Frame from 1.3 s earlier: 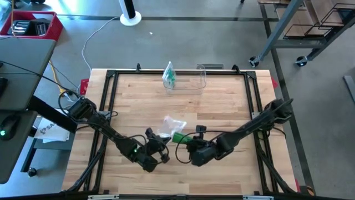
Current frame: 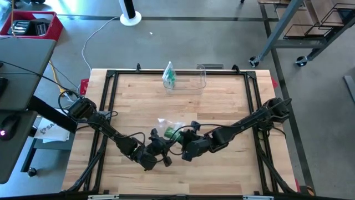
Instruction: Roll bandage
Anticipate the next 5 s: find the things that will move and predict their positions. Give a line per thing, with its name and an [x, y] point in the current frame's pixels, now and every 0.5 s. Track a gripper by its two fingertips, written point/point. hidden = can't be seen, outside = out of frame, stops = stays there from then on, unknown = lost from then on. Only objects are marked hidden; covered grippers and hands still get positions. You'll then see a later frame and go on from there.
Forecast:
green bandage roll: [173, 134] [178, 139] [183, 144] [187, 149] [184, 148] [184, 149] [185, 150] stops
clear zip bag: [170, 129] [176, 136] [182, 142] [187, 148] [186, 147] [186, 148] [186, 148] [185, 149] stops
robot's left gripper: [176, 140]/[176, 140] [176, 140]/[176, 140] [177, 142]/[177, 142] [179, 143]/[179, 143] [177, 146]/[177, 146] [177, 147]/[177, 147] [176, 143]/[177, 145] [185, 143]/[186, 152] [190, 144]/[191, 152] [189, 151]/[189, 151] [189, 151]/[189, 151]
robot's right gripper: [178, 141]/[180, 136] [181, 147]/[182, 139] [182, 142]/[183, 140] [196, 151]/[196, 150] [212, 147]/[213, 141] [195, 153]/[196, 147] [194, 152]/[194, 152] [194, 148]/[194, 148] [194, 149]/[194, 149] [194, 150]/[194, 149] [193, 154]/[193, 153]

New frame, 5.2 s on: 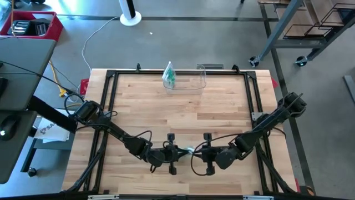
robot's right gripper: [192, 154]/[192, 153] [190, 152]/[190, 152] [195, 157]/[194, 151] [194, 152]/[194, 151] [190, 153]/[190, 152] [187, 151]/[187, 147] [195, 155]/[195, 148] [193, 153]/[193, 152] [193, 153]/[193, 153] [193, 153]/[193, 153] [197, 151]/[197, 151]

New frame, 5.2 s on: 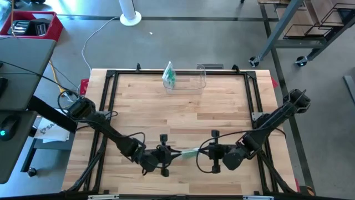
green bandage roll: [190, 154] [190, 154] [190, 154] [190, 153] [190, 136] [190, 84] [188, 79] [184, 79] [180, 79] stops
clear zip bag: [190, 153] [190, 153] [189, 153] [190, 152] [192, 135] [191, 81] [187, 75] [184, 76] [180, 76] stops
robot's left gripper: [181, 153]/[181, 154] [177, 153]/[177, 155] [178, 148]/[179, 156] [187, 149]/[187, 153] [190, 133]/[190, 133] [187, 77]/[187, 77] [182, 71]/[182, 71] [168, 67]/[171, 68] [142, 75]/[144, 76] [136, 94]/[136, 94] [137, 103]/[137, 103]
robot's right gripper: [198, 151]/[198, 151] [199, 151]/[199, 151] [198, 151]/[198, 151] [198, 151]/[198, 151] [206, 154]/[206, 150] [208, 156]/[208, 151] [209, 155]/[209, 150] [210, 156]/[210, 151] [220, 145]/[219, 142] [217, 132]/[217, 131] [230, 118]/[229, 117]

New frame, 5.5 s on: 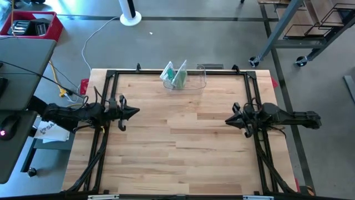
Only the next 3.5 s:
robot's right gripper: [225, 123]/[225, 122] [222, 116]/[222, 114] stops

